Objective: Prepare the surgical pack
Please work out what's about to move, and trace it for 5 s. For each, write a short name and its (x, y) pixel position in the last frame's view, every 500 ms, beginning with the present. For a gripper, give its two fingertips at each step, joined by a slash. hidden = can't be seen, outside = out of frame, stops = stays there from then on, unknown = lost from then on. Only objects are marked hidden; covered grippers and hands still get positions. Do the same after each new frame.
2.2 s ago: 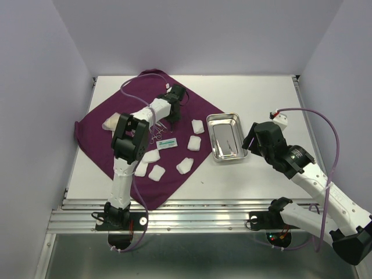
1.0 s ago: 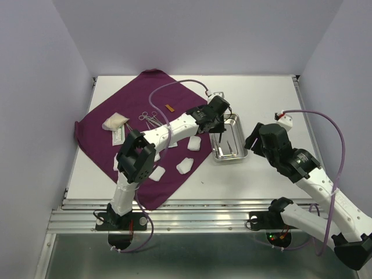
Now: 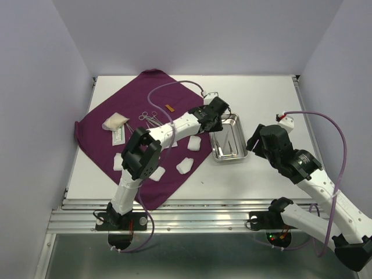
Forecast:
left gripper: (214, 131)/(221, 131) (191, 119)/(197, 118) (169, 108)/(175, 106) (168, 109)/(174, 108) (169, 110)/(173, 109) (169, 110)/(173, 109) (167, 106)/(174, 104) (169, 105)/(177, 103) (169, 109)/(176, 108) (169, 112)/(174, 112) (175, 110)/(178, 109)

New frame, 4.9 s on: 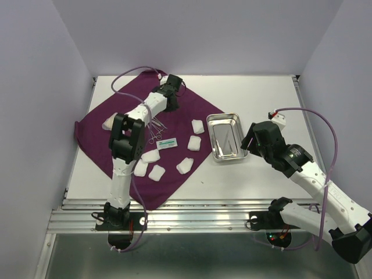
steel scissors: (156, 120) (156, 120) (156, 120) (156, 120) (156, 120) (156, 120) (156, 120) (158, 120) (164, 118) stops
left gripper: (170, 110)/(173, 110) (196, 116)/(199, 115) (217, 127)/(220, 126) (187, 116)/(192, 114) (165, 114)/(172, 112) (156, 122)/(162, 119) (156, 122)/(161, 120) (158, 120)/(161, 119) (166, 114)/(170, 113) (172, 109)/(179, 107) (161, 115)/(167, 113)

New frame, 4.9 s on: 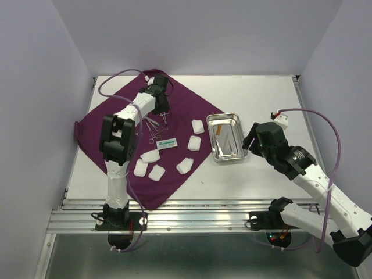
steel scissors: (164, 118) (164, 118) (164, 118) (168, 116) (171, 113) (175, 110) (190, 109) (217, 119) (229, 134) (232, 141) (232, 141)
left gripper: (161, 115)/(167, 112) (162, 118)/(167, 117) (163, 120)/(167, 119) (166, 116)/(169, 116) (169, 113)/(172, 113) (173, 110)/(176, 109) (188, 109)/(190, 108) (212, 119)/(215, 118) (223, 131)/(227, 129) (221, 134)/(228, 131) (221, 122)/(229, 121)

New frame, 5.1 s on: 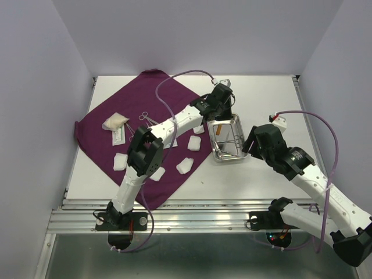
left gripper: (221, 120)/(229, 119) (218, 138)/(222, 137) (218, 146)/(222, 145) (215, 142)/(220, 141) (209, 130)/(216, 129) (198, 126)/(206, 125) (189, 126)/(197, 125) stops
right gripper: (242, 151)/(249, 153) (242, 151)/(249, 153) (242, 151)/(249, 153) (239, 150)/(245, 153) (233, 149)/(239, 152) (228, 150)/(234, 153) (226, 151)/(231, 154) (225, 149)/(230, 151) stops

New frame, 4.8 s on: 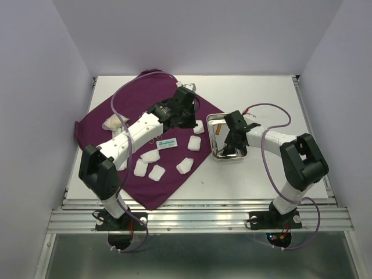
ring-handled steel forceps: hidden hidden hidden hidden (134, 133) (134, 133) (134, 133) (135, 130) (153, 130) (179, 131) (181, 132)
left gripper: (187, 128)/(195, 127) (187, 128)/(195, 127) (187, 128)/(195, 127) (175, 122)/(183, 120) (135, 128)/(143, 126) (129, 131)/(137, 128) (130, 129)/(135, 127) (131, 126)/(135, 125) (150, 124)/(153, 123) (176, 127)/(180, 126) (155, 120)/(161, 118)
right gripper: (226, 149)/(230, 150) (227, 147)/(231, 148) (228, 146)/(232, 146) (229, 139)/(235, 141) (231, 135)/(236, 138) (232, 142)/(237, 145) (232, 142)/(237, 145) (232, 142)/(238, 145) (233, 142)/(238, 145) (233, 141)/(238, 145) (212, 136)/(218, 138)

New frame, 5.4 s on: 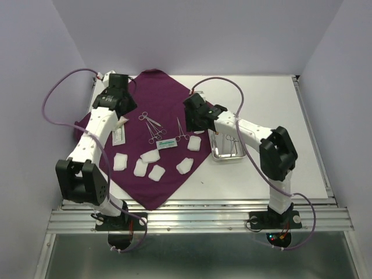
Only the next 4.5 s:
ring-handled steel forceps: (181, 131) (181, 131) (182, 132) (181, 128) (187, 124) (213, 134) (227, 142) (226, 144) hidden hidden
left gripper: (127, 112)/(135, 107) (121, 119)/(128, 115) (122, 122)/(130, 118) (123, 124)/(131, 120) (124, 125)/(132, 121) (124, 126)/(133, 121) (125, 126)/(133, 122) stops
right gripper: (188, 130)/(195, 131) (178, 130)/(185, 130) (180, 131)/(184, 131) (179, 127)/(182, 127) (185, 124)/(188, 124) (211, 134)/(214, 134) (225, 142)/(228, 142) (213, 139)/(220, 140) (167, 145)/(174, 150) (150, 145)/(159, 152)

